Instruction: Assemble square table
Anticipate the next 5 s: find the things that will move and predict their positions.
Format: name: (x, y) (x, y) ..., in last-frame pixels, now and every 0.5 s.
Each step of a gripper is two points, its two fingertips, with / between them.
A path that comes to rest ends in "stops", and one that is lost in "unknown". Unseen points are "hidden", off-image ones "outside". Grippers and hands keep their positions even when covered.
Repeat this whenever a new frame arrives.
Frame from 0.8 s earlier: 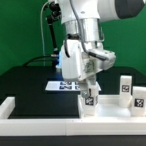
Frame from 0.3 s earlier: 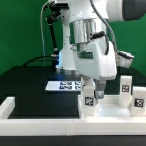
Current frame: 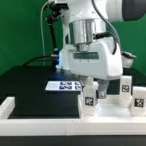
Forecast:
gripper: (87, 93)/(100, 98) (84, 93)/(105, 96) (90, 94)/(97, 96) (96, 94)/(94, 97) (97, 94)/(92, 98) (85, 94)/(92, 97) (83, 94)/(103, 97) (87, 95)/(94, 97) (92, 94)/(89, 98) (91, 93)/(96, 99) (85, 93)/(102, 98)

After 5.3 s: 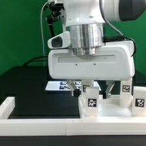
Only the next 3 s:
white tagged table leg: (92, 102) (90, 102) (90, 100) (90, 101) stops
gripper: (81, 96)/(106, 98) (82, 98)/(98, 99) (86, 97)/(93, 99) (94, 98)/(92, 101) (94, 98)/(89, 102) (96, 90)/(87, 96) (97, 65)/(87, 67)

